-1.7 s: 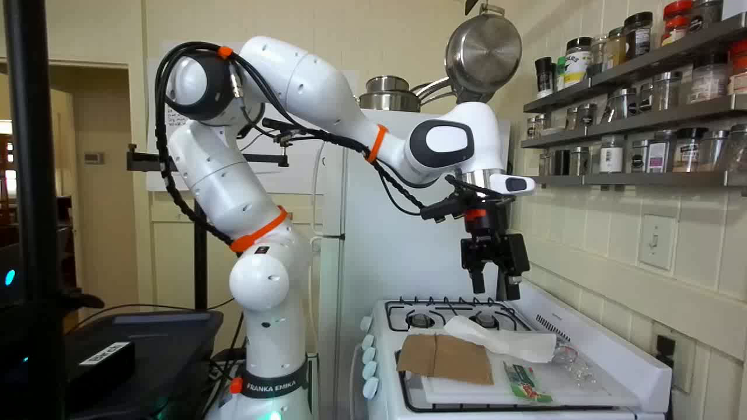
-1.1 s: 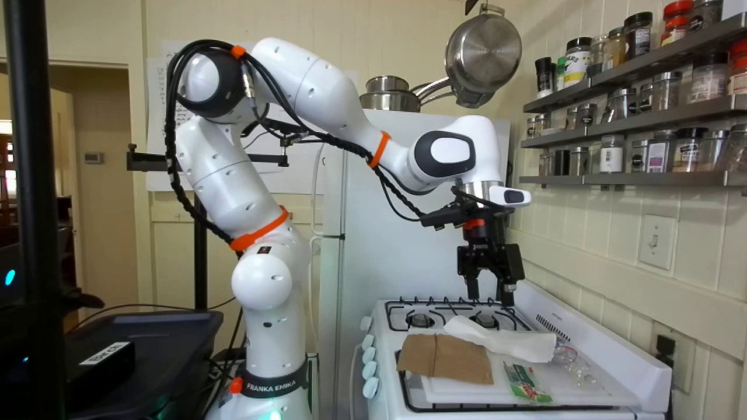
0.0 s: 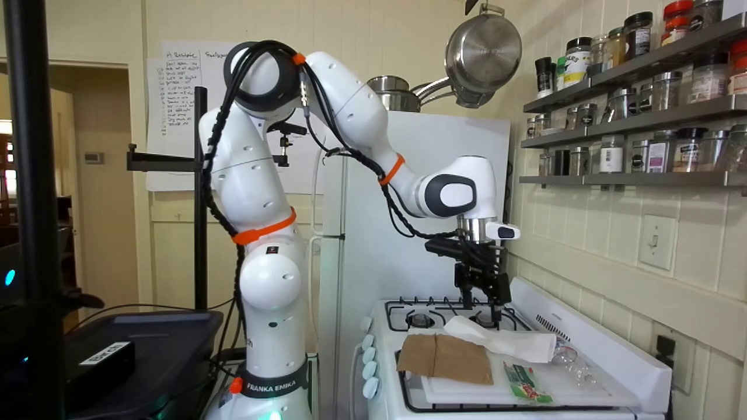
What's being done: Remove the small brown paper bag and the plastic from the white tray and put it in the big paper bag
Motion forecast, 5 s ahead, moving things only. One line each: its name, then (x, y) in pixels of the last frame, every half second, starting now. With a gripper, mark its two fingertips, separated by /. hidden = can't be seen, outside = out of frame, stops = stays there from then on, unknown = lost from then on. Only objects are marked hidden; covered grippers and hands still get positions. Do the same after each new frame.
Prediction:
small brown paper bag: (445, 358) (445, 358) (445, 358) (445, 358) (446, 354) (448, 349) (470, 341) (493, 332) (494, 328) (485, 326) (522, 337)
green plastic wrapper: (525, 381) (525, 381) (525, 381) (525, 382) (526, 382) (526, 383) (539, 384) (554, 387) (558, 390) (556, 395) (556, 396)
gripper: (496, 321)/(469, 309) (474, 340)/(451, 323) (470, 351)/(451, 329) (456, 367)/(438, 344) (451, 363)/(442, 352) (450, 355)/(449, 354) (459, 347)/(459, 346) (489, 331)/(489, 331) (489, 326)/(489, 326) (478, 323)/(477, 323) (521, 323)/(521, 323)

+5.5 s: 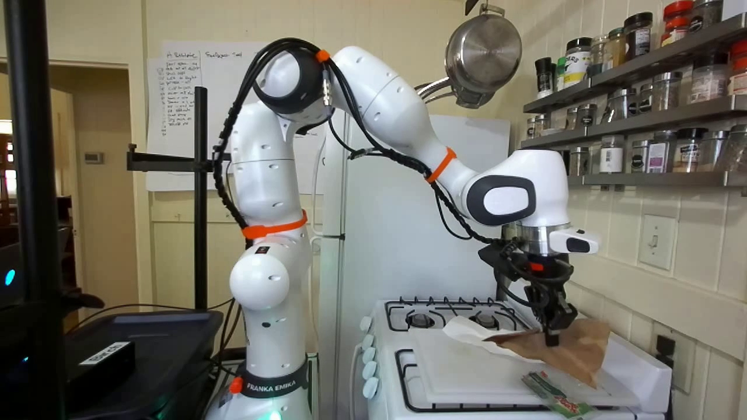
small brown paper bag: (560, 349) (586, 369) (613, 398) (636, 412) (648, 418) hidden hidden hidden hidden hidden hidden
gripper: (552, 346)/(551, 346) (577, 361)/(576, 360) (608, 398)/(607, 398) outside/(655, 419) outside outside outside outside outside outside outside

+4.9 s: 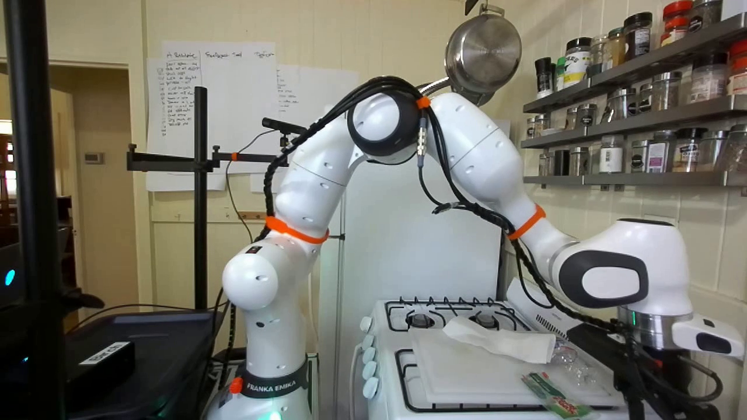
green plastic wrapper: (556, 396) (556, 396) (556, 396) (556, 396) (555, 395) (553, 394) (551, 392) (551, 391) (559, 392) (595, 398) hidden
gripper: outside outside/(605, 394) (598, 415)/(568, 375) (584, 416)/(556, 371) outside/(556, 379) outside/(550, 385) outside/(550, 386) (564, 419)/(553, 402) (573, 406)/(572, 406) (620, 407)/(620, 407) outside

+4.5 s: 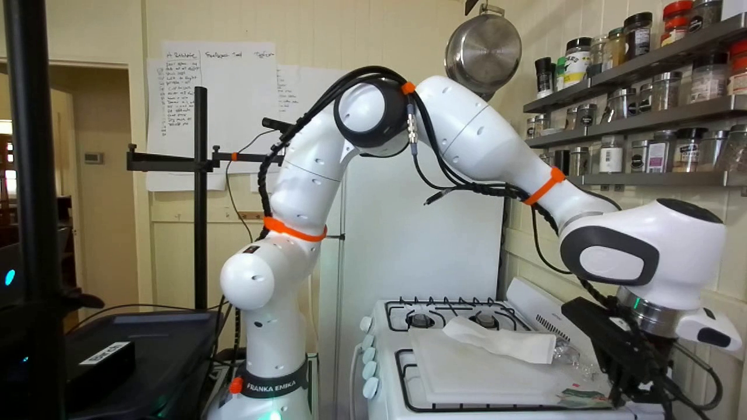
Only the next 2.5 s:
gripper: (616, 406)/(616, 406) outside outside outside outside outside/(604, 392)

